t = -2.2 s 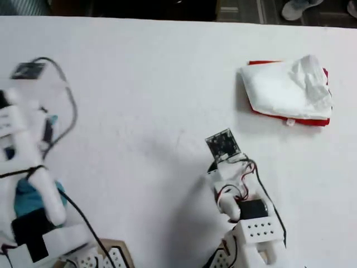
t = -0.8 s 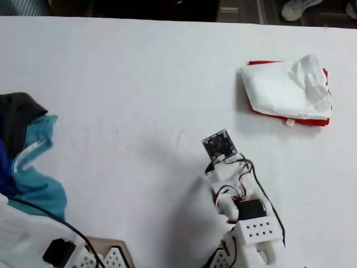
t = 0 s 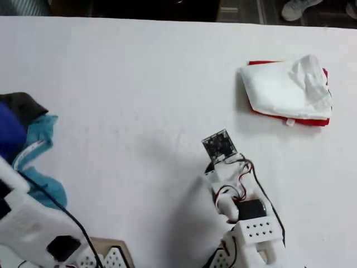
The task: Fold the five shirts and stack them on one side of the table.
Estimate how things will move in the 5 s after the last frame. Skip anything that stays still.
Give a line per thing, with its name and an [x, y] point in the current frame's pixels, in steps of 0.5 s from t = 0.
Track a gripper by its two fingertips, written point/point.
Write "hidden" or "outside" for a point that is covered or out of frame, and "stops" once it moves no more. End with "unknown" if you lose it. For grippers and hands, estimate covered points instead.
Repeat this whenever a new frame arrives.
blue printed T-shirt: [9, 133] [89, 107] [127, 134] [137, 145] [147, 155] [150, 157] [147, 155] [148, 151] [151, 146] [153, 141] [119, 121]
left gripper: outside [74, 109]/[69, 107] [115, 126]/[112, 124] [115, 141]/[105, 137] [114, 156]/[99, 150] [126, 154]/[118, 151] [135, 130]/[130, 128] [141, 104]/[136, 102] [148, 84]/[142, 81] [156, 64]/[149, 61] [103, 39]/[96, 37]

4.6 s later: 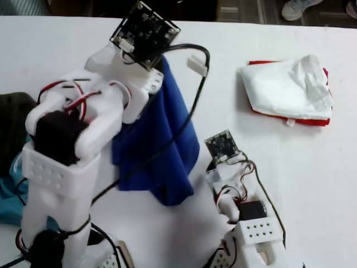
blue printed T-shirt: [154, 140] [110, 116] [66, 92] [103, 151] [142, 157] stops
left gripper: [157, 60]/[151, 57] [90, 33]/[82, 32] [22, 7]/[14, 7] [89, 49]/[83, 47] [182, 115]/[175, 109] [151, 139]/[140, 133] [121, 163]/[105, 157] [113, 164]/[101, 160] [108, 160]/[95, 157] [106, 148]/[86, 143] [110, 153]/[97, 150]

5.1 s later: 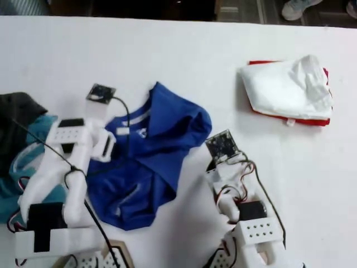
blue printed T-shirt: [142, 156] [139, 152] [135, 147] [127, 130] [127, 123] [139, 142] [137, 142] [137, 142] [137, 142] [140, 139] [152, 127]
left gripper: [112, 155]/[100, 152] [104, 136]/[96, 133] [97, 116]/[93, 114] [91, 94]/[85, 93] [115, 100]/[110, 98] [135, 166]/[128, 162] [114, 156]/[100, 151] [78, 153]/[58, 151] [71, 156]/[54, 155] [71, 156]/[54, 155] [69, 152]/[51, 151]
right gripper: [208, 169]/[214, 166] [208, 169]/[214, 166] [208, 169]/[214, 166] [239, 142]/[251, 146] [262, 111]/[275, 118] [277, 96]/[291, 104] [267, 89]/[282, 92] [186, 84]/[201, 80] [161, 96]/[174, 90] [166, 88]/[171, 86] [183, 71]/[188, 69]

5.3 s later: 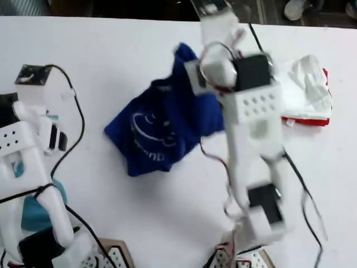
blue printed T-shirt: [166, 117] [193, 145] [203, 157] [203, 157] [202, 158] [185, 161] [166, 166] [162, 167] [162, 167] [159, 164] [148, 152]
left gripper: [65, 146]/[48, 145] [83, 143]/[66, 140] [115, 145]/[98, 138] [148, 156]/[134, 149] [129, 156]/[125, 154] [96, 163]/[92, 160] [69, 188]/[65, 185] [64, 194]/[60, 192] [64, 194]/[60, 192] [61, 189]/[57, 186] [47, 161]/[42, 159]
right gripper: [195, 66]/[201, 64] [246, 125]/[251, 124] [261, 162]/[267, 161] [272, 159]/[277, 157] [277, 162]/[283, 161] [263, 127]/[276, 127] [201, 93]/[216, 90] [169, 99]/[180, 94] [146, 114]/[155, 109] [150, 109]/[155, 107] [175, 82]/[180, 79]

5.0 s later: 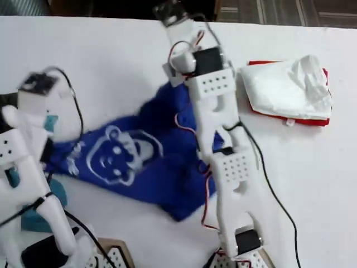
blue printed T-shirt: [148, 152] [133, 126] [153, 155] [160, 164] [164, 170] [165, 172] stops
left gripper: [47, 161]/[42, 159] [32, 132]/[27, 130] [59, 191]/[55, 188] [104, 172]/[88, 163] [128, 155]/[111, 147] [132, 168]/[115, 161] [128, 173]/[110, 166] [129, 155]/[110, 149] [129, 166]/[110, 158] [129, 174]/[111, 165] [119, 166]/[115, 164]
right gripper: [175, 82]/[180, 79] [203, 57]/[209, 55] [237, 107]/[243, 104] [251, 151]/[257, 149] [258, 175]/[263, 174] [259, 179]/[264, 178] stops

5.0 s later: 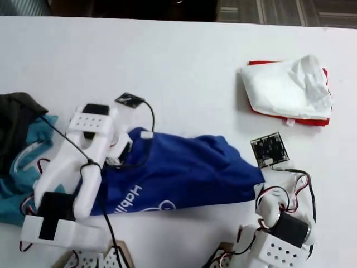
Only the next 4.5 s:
blue printed T-shirt: [165, 173] [159, 169] [163, 131] [168, 107] [170, 120] [192, 116] [196, 134] [187, 144] [178, 140] [170, 137]
left gripper: [119, 166]/[115, 164] [115, 141]/[111, 138] [81, 89]/[76, 88] [56, 70]/[49, 68] [63, 88]/[57, 87] [49, 91]/[42, 90] [30, 115]/[22, 114] [35, 117]/[27, 116] [57, 97]/[51, 96] [79, 77]/[74, 76]
right gripper: [259, 179]/[264, 178] [256, 165]/[261, 164] [280, 99]/[287, 99] [297, 47]/[305, 47] [269, 60]/[276, 59] [300, 49]/[311, 48] [319, 71]/[332, 70] [304, 81]/[316, 81] [272, 69]/[281, 68] [239, 56]/[246, 55]

